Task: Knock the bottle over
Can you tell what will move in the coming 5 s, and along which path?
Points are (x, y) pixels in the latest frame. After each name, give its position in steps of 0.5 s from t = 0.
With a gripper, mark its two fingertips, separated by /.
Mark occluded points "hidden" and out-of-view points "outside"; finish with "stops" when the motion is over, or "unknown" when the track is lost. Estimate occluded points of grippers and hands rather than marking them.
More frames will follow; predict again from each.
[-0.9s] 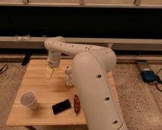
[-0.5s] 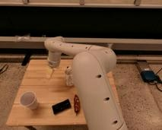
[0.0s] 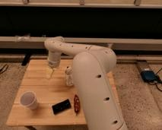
clear plastic water bottle: (69, 76) (69, 76) (69, 76) (69, 76) (69, 76) (69, 76) (69, 76) (69, 76) (67, 76) (66, 76) (65, 77)
robot's right gripper: (48, 80)/(56, 70) (48, 80)/(56, 70) (48, 80)/(56, 69) (48, 80)/(56, 69) (53, 75)/(61, 64) (58, 75)/(66, 65) (63, 78)/(72, 68) (62, 80)/(72, 70) (55, 78)/(65, 68) (51, 78)/(62, 68) (48, 80)/(58, 71)

